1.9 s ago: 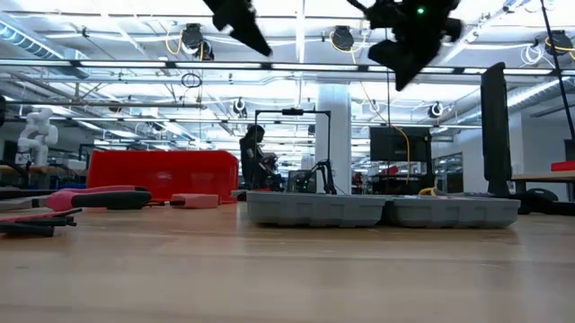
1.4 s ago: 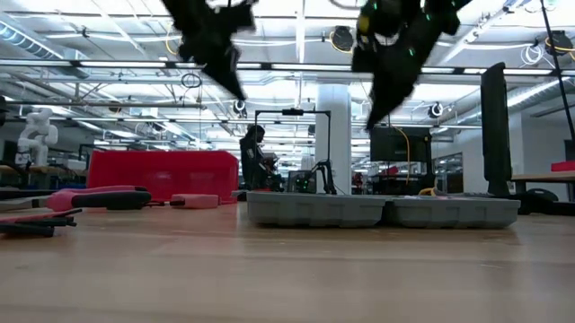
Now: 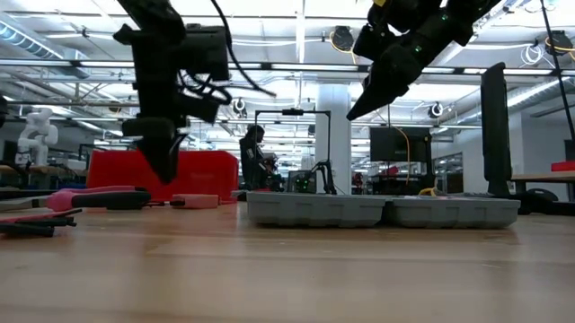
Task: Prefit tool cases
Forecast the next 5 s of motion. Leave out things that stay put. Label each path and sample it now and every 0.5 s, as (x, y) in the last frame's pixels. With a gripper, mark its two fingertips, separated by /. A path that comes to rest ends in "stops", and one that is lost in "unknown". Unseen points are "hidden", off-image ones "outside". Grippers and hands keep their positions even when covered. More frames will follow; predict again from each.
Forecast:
pink tape measure: (195, 201) (196, 201) (197, 201) (217, 187) (249, 164) (281, 122) (297, 134) (309, 137) (314, 160) (279, 180) (283, 182)
robot's left gripper: (174, 176)/(168, 181) (172, 195)/(167, 199) (161, 215)/(156, 220) (208, 163)/(208, 163) (239, 131)/(239, 131) (275, 80)/(275, 80) (287, 99)/(287, 99) (302, 100)/(302, 100) (302, 116)/(302, 116) (278, 137)/(278, 137) (266, 148)/(269, 147)
robot's right gripper: (350, 115)/(349, 118) (350, 115)/(348, 118) (348, 114)/(347, 116) (345, 113)/(345, 116) (345, 114)/(346, 117) (348, 117)/(348, 120) (361, 127)/(360, 130) stops

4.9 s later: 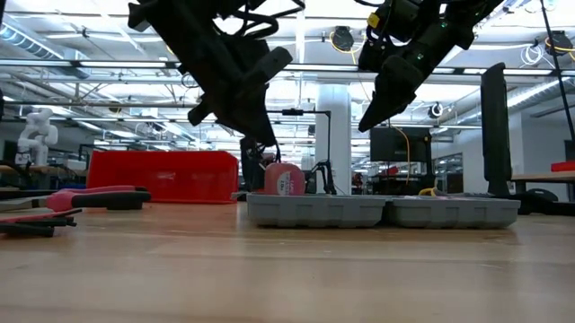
pink tape measure: (283, 182) (283, 182) (283, 182) (283, 184) (281, 192) (281, 192) (281, 192) (279, 192) (272, 191) stops
gray plastic tool case: (383, 210) (383, 210) (383, 210) (384, 210) (391, 212) (391, 212) (391, 212) (386, 212) (375, 211) (371, 211) (376, 210)
robot's left gripper: (273, 143)/(274, 142) (243, 164)/(252, 161) (271, 144)/(278, 142) (277, 165)/(284, 164) (259, 177)/(265, 177) (259, 176)/(266, 176) (261, 172)/(267, 174) (261, 178)/(266, 180) (262, 182)/(267, 183) (235, 179)/(238, 181) (242, 195)/(245, 198)
robot's right gripper: (361, 127)/(361, 130) (360, 126)/(361, 130) (356, 123)/(356, 127) (356, 123)/(357, 127) (356, 123)/(357, 127) (356, 135)/(353, 143) (323, 169)/(323, 169) (298, 199)/(298, 199) (289, 187)/(289, 187) (298, 197)/(298, 197) (299, 198)/(299, 198)

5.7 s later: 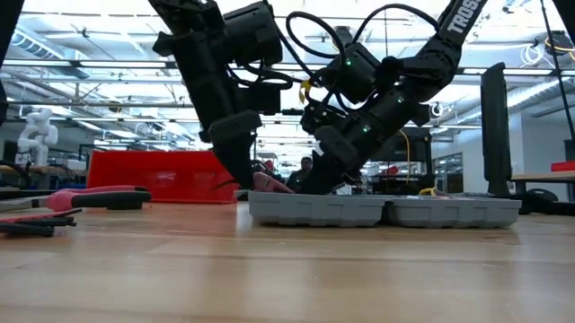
pink tape measure: (273, 187) (273, 186) (273, 185) (279, 188) (284, 191) (284, 191) stops
gray plastic tool case: (385, 210) (383, 210) (382, 210) (382, 210) (382, 210) (378, 210) (365, 209) (360, 209) stops
robot's left gripper: (248, 186)/(252, 188) (265, 179)/(269, 180) (256, 185)/(261, 184) (254, 171)/(257, 172) (286, 168)/(289, 169) (286, 175)/(289, 176) (272, 183)/(275, 184) (271, 176)/(274, 177) (277, 166)/(280, 168) (273, 189)/(276, 191) (277, 175)/(280, 177)
robot's right gripper: (295, 201)/(295, 201) (291, 191)/(291, 191) (292, 173)/(292, 173) (298, 181)/(298, 181) (297, 171)/(297, 171) (292, 187)/(292, 187) (302, 194)/(302, 194) (306, 176)/(306, 176) (293, 175)/(293, 175) (294, 184)/(294, 184) (288, 169)/(288, 169)

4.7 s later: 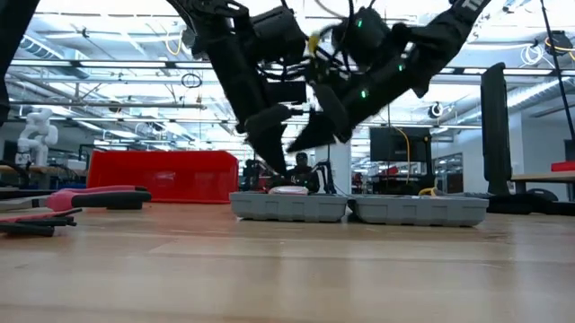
gray plastic tool case: (358, 209) (358, 209) (359, 209) (353, 208) (353, 208) (361, 208) (372, 206) stops
robot's left gripper: (280, 173)/(283, 175) (271, 177)/(274, 180) (268, 138)/(272, 140) (257, 107)/(260, 109) (234, 175)/(236, 178) (250, 207)/(253, 210) (258, 205)/(261, 207) (244, 159)/(247, 159) (203, 118)/(206, 118) (204, 116)/(207, 116) (161, 136)/(156, 138)
robot's right gripper: (287, 150)/(287, 150) (283, 181)/(283, 181) (298, 190)/(298, 190) (291, 174)/(291, 174) (319, 187)/(319, 187) (310, 202)/(310, 202) (307, 197)/(307, 197) (313, 163)/(313, 163) (311, 166)/(311, 166) (300, 186)/(300, 186) (331, 130)/(331, 130)

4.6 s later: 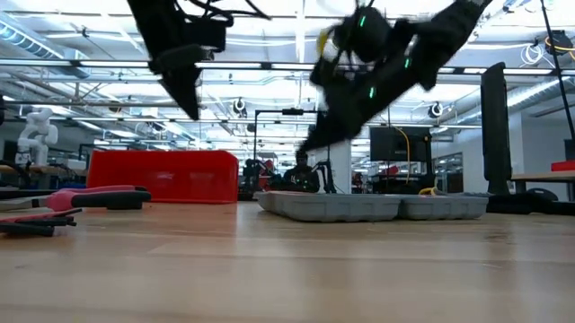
pink and black pliers: (81, 198) (81, 198) (81, 198) (81, 200) (84, 198) (142, 122) (282, 134) (309, 154) (335, 175) (347, 185) (348, 187)
robot's left gripper: (197, 118)/(200, 119) (150, 148)/(145, 150) (94, 182)/(85, 184) (107, 194)/(99, 198) (94, 219)/(89, 221) (142, 127)/(137, 128) (266, 149)/(261, 152) (307, 179)/(301, 181) (315, 197)/(309, 199) (333, 194)/(318, 199) (351, 155)/(337, 162)
robot's right gripper: (297, 161)/(297, 161) (334, 130)/(334, 130) (334, 132)/(334, 133) (335, 133)/(335, 135) (337, 135)/(338, 137) (348, 144)/(348, 145) (410, 82)/(410, 87) (420, 76)/(420, 81) (424, 119)/(425, 122) stops

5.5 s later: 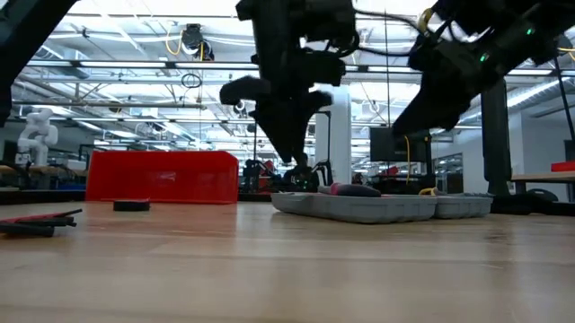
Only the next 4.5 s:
gray plastic tool case: (381, 207) (381, 207) (381, 207) (378, 207) (374, 207) (370, 207) (367, 207) (359, 207) stops
pink and black pliers: (349, 190) (349, 190) (349, 190) (343, 190) (333, 190) (322, 190) (315, 190) (310, 191) stops
robot's left gripper: (297, 159)/(287, 161) (278, 184)/(277, 184) (276, 192)/(275, 192) (274, 193)/(273, 193) (292, 185)/(292, 185) (297, 192)/(297, 192) (267, 205)/(266, 205) (264, 206)/(264, 206) (266, 206)/(266, 206) (270, 165)/(270, 165)
robot's right gripper: (395, 126)/(395, 131) (358, 160)/(358, 160) (330, 183)/(330, 183) (344, 184)/(344, 184) (380, 174)/(380, 174) (399, 205)/(399, 205) (352, 161)/(352, 161) (290, 179)/(290, 179) (318, 177)/(318, 177) (314, 158)/(314, 158)

